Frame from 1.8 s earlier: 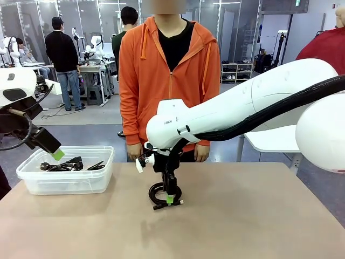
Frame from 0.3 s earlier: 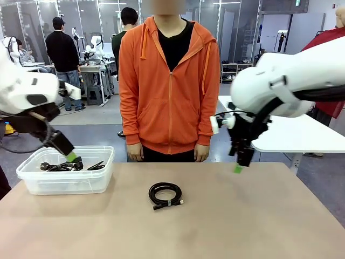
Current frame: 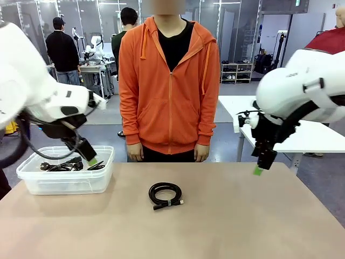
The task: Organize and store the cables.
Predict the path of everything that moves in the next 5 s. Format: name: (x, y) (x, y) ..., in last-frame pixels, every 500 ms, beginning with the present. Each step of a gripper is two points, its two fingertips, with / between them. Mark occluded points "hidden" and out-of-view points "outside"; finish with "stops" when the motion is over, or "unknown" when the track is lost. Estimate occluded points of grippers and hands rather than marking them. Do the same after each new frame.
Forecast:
robot's left gripper: (95, 163)/(78, 148) (126, 174)/(114, 157) (141, 175)/(134, 158) (152, 181)/(147, 163) (159, 180)/(156, 162) (166, 180)/(165, 162) (166, 181)/(165, 164) (167, 181)/(165, 164) (167, 186)/(165, 169) (169, 198)/(167, 181) (170, 204)/(167, 187)
robot's right gripper: (258, 157)/(258, 174) (283, 160)/(280, 178) (301, 165)/(296, 183) (309, 166)/(303, 184) stops

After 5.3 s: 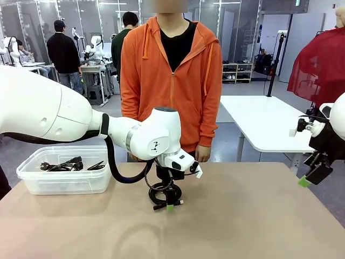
coiled black USB cable: (165, 195) (165, 195) (166, 195) (171, 190) (171, 171) (146, 155) (102, 154) (59, 154) (67, 157) (75, 156) (83, 151)
robot's left gripper: (170, 208)/(167, 192) (171, 209)/(169, 201) (170, 207)/(170, 202) (172, 205)/(172, 202) (171, 178)/(171, 175) (145, 161)/(146, 158) (75, 160)/(77, 158) (64, 163)/(63, 161) (74, 169)/(73, 167) (81, 162)/(80, 160) (88, 157)/(87, 155)

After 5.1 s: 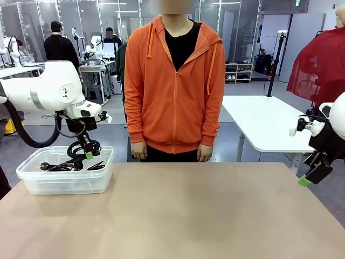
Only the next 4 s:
coiled black USB cable: (84, 150) (86, 154) (91, 166) stops
robot's left gripper: (90, 157)/(89, 156) (91, 160)/(90, 159) (93, 164)/(90, 160) stops

